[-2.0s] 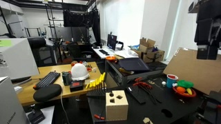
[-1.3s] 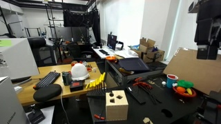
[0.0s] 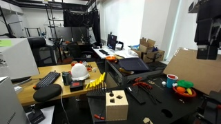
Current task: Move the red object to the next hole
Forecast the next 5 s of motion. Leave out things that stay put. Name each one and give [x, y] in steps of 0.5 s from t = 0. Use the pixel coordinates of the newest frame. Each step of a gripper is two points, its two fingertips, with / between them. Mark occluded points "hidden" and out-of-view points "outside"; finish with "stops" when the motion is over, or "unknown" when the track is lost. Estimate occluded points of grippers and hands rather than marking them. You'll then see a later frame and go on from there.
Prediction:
gripper: [210, 60]/[201, 60] [210, 60]/[201, 60] [207, 61]/[196, 60] [196, 61]/[178, 61] [184, 63]/[163, 64] [174, 65]/[153, 66] [168, 64]/[148, 62] [161, 60]/[144, 57] [158, 62]/[143, 58] stops

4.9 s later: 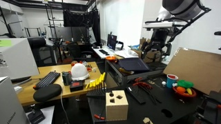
gripper: [158, 63]/[143, 59] [159, 63]/[143, 59] [155, 66]/[141, 62] [150, 72]/[137, 67] [153, 76]/[140, 72] [157, 79]/[146, 75] [149, 78]/[141, 75] [148, 78]/[139, 75] [147, 81]/[140, 77] [139, 76]/[134, 72] [142, 77]/[136, 74]

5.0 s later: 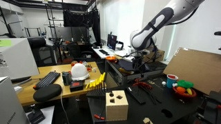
gripper: [142, 77]/[136, 74] [145, 77]/[138, 75] [143, 79]/[136, 76] [143, 81]/[136, 78] [141, 81]/[135, 78] [141, 82]/[135, 79] [141, 83]/[135, 80] [140, 84]/[136, 82] [139, 84]/[138, 84] [139, 84]/[138, 83] [139, 81]/[138, 80]

